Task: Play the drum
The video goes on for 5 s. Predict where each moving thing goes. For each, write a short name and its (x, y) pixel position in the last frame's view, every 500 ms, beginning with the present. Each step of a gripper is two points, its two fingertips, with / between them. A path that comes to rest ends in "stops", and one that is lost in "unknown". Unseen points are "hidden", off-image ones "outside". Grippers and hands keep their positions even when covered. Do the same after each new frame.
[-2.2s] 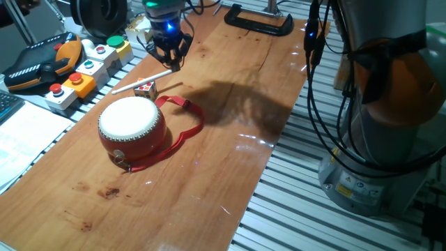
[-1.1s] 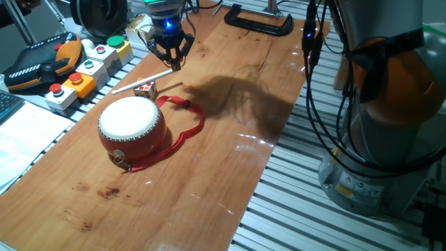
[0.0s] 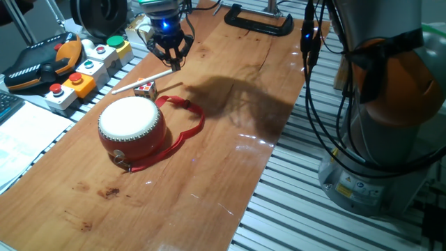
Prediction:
gripper: (176, 69)/(176, 69) (176, 69)/(176, 69) (177, 67)/(177, 67) (177, 67)/(177, 67) (179, 67)/(179, 67) (175, 67)/(175, 67) (173, 68)/(173, 68) (168, 66)/(176, 70) (164, 66)/(173, 72) (162, 68)/(169, 74) (160, 70)/(168, 75)

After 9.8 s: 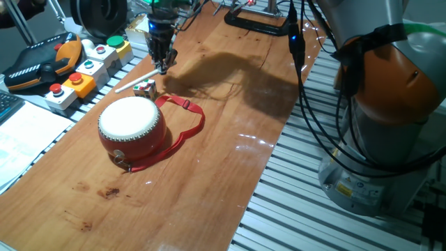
white wooden drumstick: (145, 77) (144, 73) (145, 74) (145, 75) (145, 75) (146, 74) (145, 73) (145, 68) (150, 67) (148, 74) (145, 81)
gripper: (159, 72)/(161, 73) (158, 67)/(161, 69) (158, 67)/(161, 69) (159, 67)/(162, 69) (158, 67)/(161, 69) (159, 67)/(162, 69) (158, 67)/(161, 69) (159, 61)/(162, 62) (163, 58)/(167, 59) (160, 65)/(163, 66) (157, 71)/(161, 73)

